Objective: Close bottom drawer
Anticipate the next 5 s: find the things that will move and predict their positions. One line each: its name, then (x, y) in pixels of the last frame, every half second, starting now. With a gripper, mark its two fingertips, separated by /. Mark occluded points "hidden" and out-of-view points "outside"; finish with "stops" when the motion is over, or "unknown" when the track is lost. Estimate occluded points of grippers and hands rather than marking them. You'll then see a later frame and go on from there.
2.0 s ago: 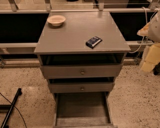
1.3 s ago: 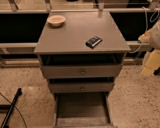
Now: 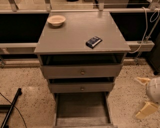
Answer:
robot gripper with yellow fingers: (135, 79)/(135, 118) (131, 91)/(129, 124) (128, 103)/(128, 127) (125, 110)/(126, 127) (119, 112)/(120, 127) (110, 117)/(111, 127) (102, 120)/(102, 127) (98, 123)/(97, 127) (94, 127)/(94, 127) (90, 127)/(90, 127) (88, 127)/(88, 127)

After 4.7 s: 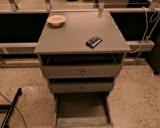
gray wooden bottom drawer: (83, 112) (83, 112) (83, 111) (83, 109) (82, 104) (82, 104) (82, 104) (82, 103) (82, 101) (82, 98) (82, 96)
robot gripper with yellow fingers: (89, 127)/(89, 127) (88, 127)/(88, 127) (87, 127)/(87, 127) (86, 125)/(86, 126) (83, 118)/(83, 120) (83, 118)/(83, 119) (84, 117)/(84, 118) (84, 116)/(84, 117) (85, 113)/(84, 114) (85, 109)/(85, 111) (85, 106)/(85, 107)

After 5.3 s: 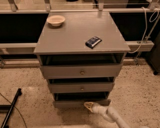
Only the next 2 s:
robot gripper with yellow fingers: (84, 103)/(84, 104) (84, 101)/(84, 103) (84, 100)/(83, 101) (83, 97)/(83, 99) (83, 97)/(82, 99)

